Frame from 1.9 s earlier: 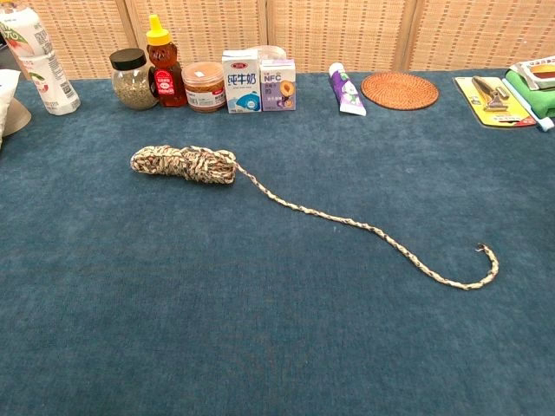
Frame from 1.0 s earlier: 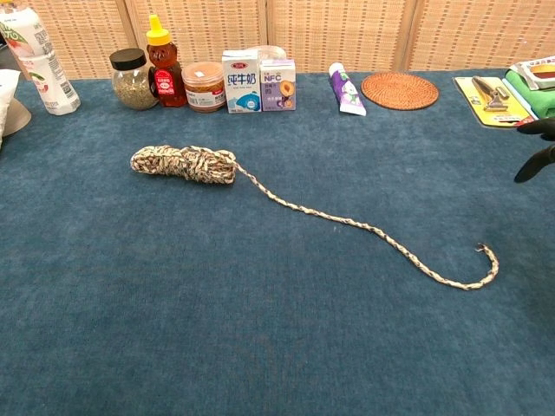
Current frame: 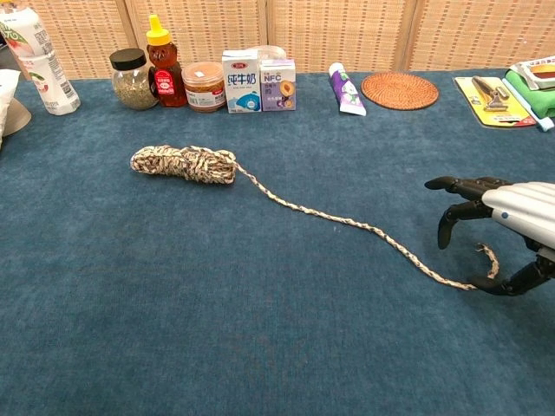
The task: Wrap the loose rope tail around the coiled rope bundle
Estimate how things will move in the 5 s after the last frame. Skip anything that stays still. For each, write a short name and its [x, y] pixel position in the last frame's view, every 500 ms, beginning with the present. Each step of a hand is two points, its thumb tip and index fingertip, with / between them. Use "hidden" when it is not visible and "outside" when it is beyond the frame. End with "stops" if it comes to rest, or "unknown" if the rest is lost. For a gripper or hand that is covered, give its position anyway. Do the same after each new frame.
left robot hand: outside outside outside outside outside outside outside outside [74, 171]/[126, 84] [111, 178]/[162, 102] [142, 189]/[193, 120]
right robot hand: [470, 281]/[442, 247] [460, 287]/[438, 261] [460, 290]/[447, 270] [459, 289]/[448, 277] [458, 289]/[448, 278] [457, 288]/[449, 278] [455, 284]/[452, 275] [457, 262]/[453, 254] [463, 239]/[458, 231] [470, 220]/[466, 212] [474, 210]/[471, 203]

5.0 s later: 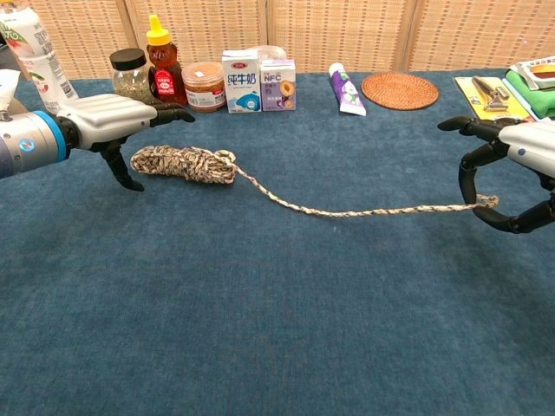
coiled rope bundle with tail: [201, 167] [201, 167] [200, 166] [202, 167] [196, 175] [189, 181] [218, 157] [236, 119] [256, 102] [282, 118] [295, 133]
left robot hand: [142, 189]/[193, 120] [162, 182]/[199, 140] [167, 172]/[191, 143] [174, 170]/[193, 148] [161, 179]/[185, 159] [157, 186]/[182, 164] [187, 167]/[212, 137] [209, 132]/[225, 97] [236, 114]/[242, 82] [264, 128]/[271, 99] [280, 144]/[289, 118]
right robot hand: [474, 210]/[471, 203] [477, 207]/[473, 200] [472, 199]/[467, 192] [453, 137]/[447, 130] [445, 36]/[442, 29] [456, 19]/[455, 12] [442, 67]/[440, 61] [428, 121]/[425, 115] [417, 152]/[413, 147] [381, 141]/[376, 134] [317, 93]/[312, 85]

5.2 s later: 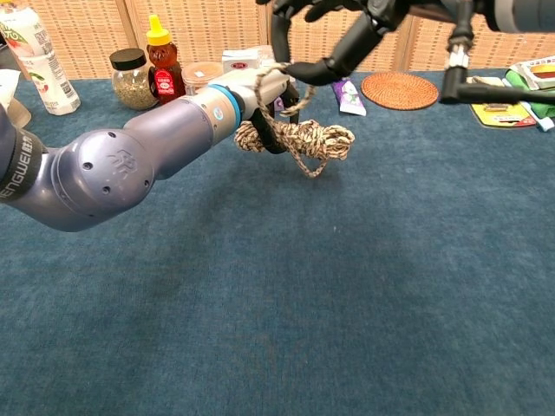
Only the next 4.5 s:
coiled rope bundle with tail: [297, 135] [296, 144] [296, 151] [293, 159] [290, 159] [282, 154] [277, 154] [282, 158] [314, 127] [317, 92]
left robot hand: [284, 149]/[294, 123] [288, 159]/[298, 133] [284, 165]/[299, 139] [281, 170]/[296, 146] [274, 170]/[292, 146] [264, 164]/[282, 140] [256, 164]/[275, 141] [261, 168]/[282, 142] [290, 142]/[310, 109] [297, 107]/[310, 71]
right robot hand: [287, 69]/[283, 62] [242, 31]/[239, 24] [245, 13]/[245, 5] [266, 0]/[265, 0] [303, 3]/[303, 0] [336, 3]/[336, 0] [374, 18]/[375, 12] [397, 57]/[399, 51] [404, 96]/[405, 90] [405, 114]/[406, 107]

